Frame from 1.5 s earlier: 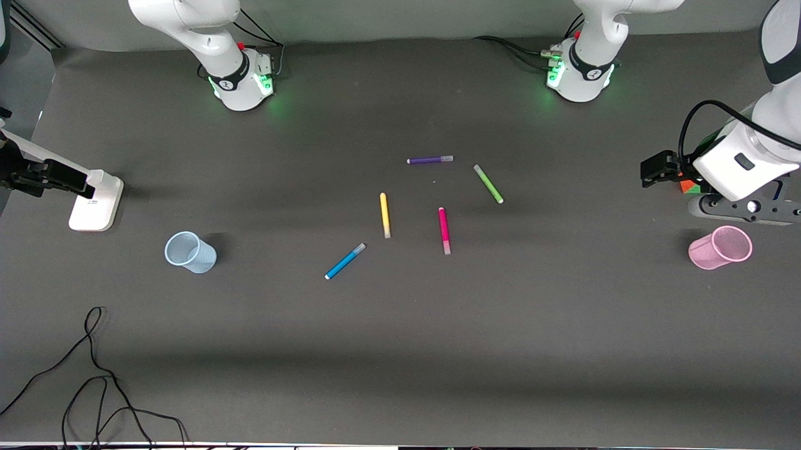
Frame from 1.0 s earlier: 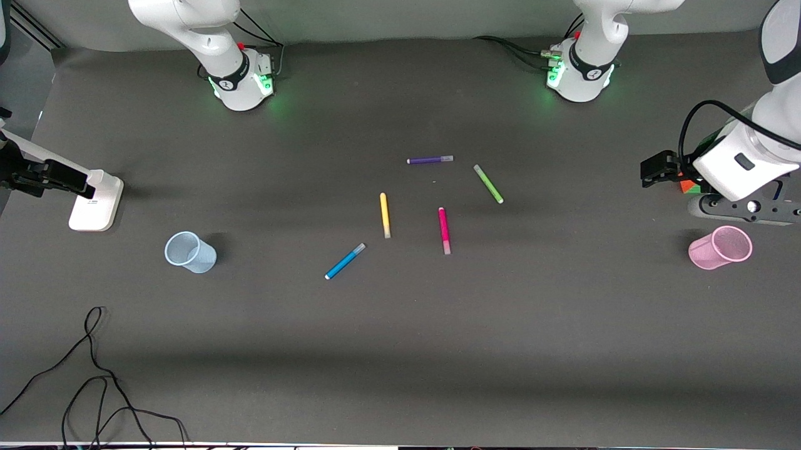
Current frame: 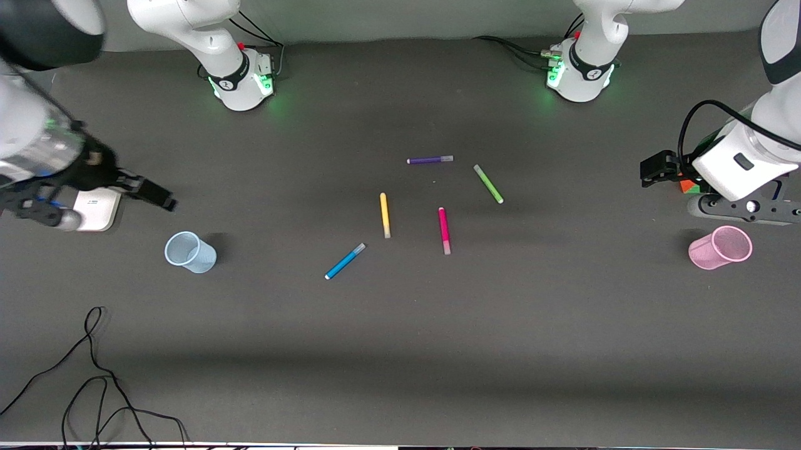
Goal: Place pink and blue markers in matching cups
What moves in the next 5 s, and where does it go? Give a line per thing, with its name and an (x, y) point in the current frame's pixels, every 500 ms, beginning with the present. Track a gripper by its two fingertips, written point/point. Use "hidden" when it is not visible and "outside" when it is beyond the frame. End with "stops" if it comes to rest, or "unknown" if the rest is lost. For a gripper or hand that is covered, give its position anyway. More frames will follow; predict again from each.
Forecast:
blue marker: (345, 261) (345, 261) (345, 261) (345, 261) (345, 261) (345, 261) (345, 261) (345, 261) (345, 262) (329, 256) (307, 249)
robot's left gripper: (646, 182)/(699, 187) (631, 180)/(683, 186) (561, 184)/(610, 186) (486, 208)/(528, 207) (439, 219)/(475, 219) (423, 224)/(456, 224) (422, 227)/(452, 228) (434, 234)/(462, 233) (444, 235)/(449, 235) (447, 235)/(453, 235) (501, 201)/(509, 201)
robot's right gripper: (136, 192)/(174, 207) (217, 187)/(249, 213) (269, 199)/(298, 227) (295, 232)/(321, 258) (309, 244)/(331, 269) (325, 248)/(345, 273) (332, 248)/(351, 272) (337, 256)/(348, 270) (342, 262)/(345, 266) (336, 261)/(339, 265) (305, 248)/(309, 254)

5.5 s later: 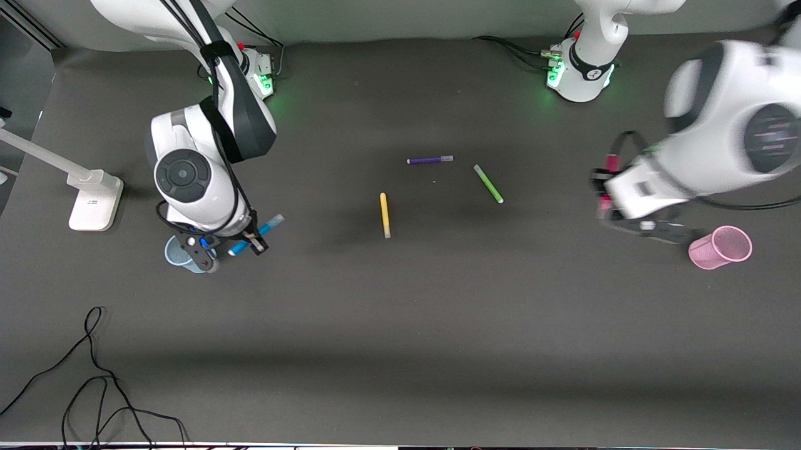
blue marker: (257, 235) (205, 228) (158, 243) (166, 246) (171, 250) (175, 256) (183, 255) stops
pink marker: (608, 185) (714, 199) (745, 217) (736, 233) (729, 240) (723, 246) stops
robot's left gripper: (601, 192)/(609, 194) (709, 201)/(716, 207) (735, 221)/(739, 228) (726, 232)/(729, 239) (724, 242)/(727, 248) (728, 243)/(736, 259) (774, 237)/(781, 247) (728, 202)/(741, 211) (647, 190)/(672, 197) (641, 178)/(693, 190) (640, 178)/(691, 190)
robot's right gripper: (253, 234)/(257, 240) (203, 225)/(207, 231) (157, 239)/(161, 245) (153, 246)/(157, 251) (159, 249)/(163, 254) (156, 251)/(161, 259) (149, 245)/(166, 269) (125, 249)/(150, 277) (84, 228)/(118, 256) (63, 203)/(107, 217) (49, 194)/(96, 198)

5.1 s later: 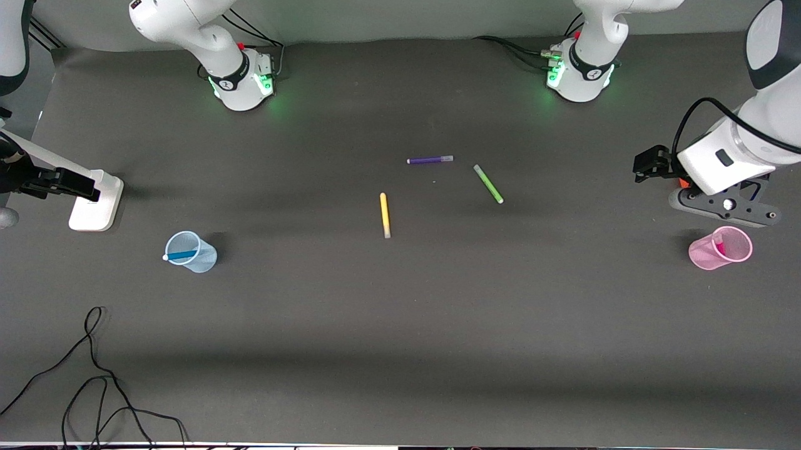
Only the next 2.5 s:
robot's left gripper: (640, 178)/(691, 190) (639, 178)/(690, 189) (644, 176)/(695, 186) (657, 174)/(707, 182) (660, 164)/(708, 166) (679, 154)/(731, 154)

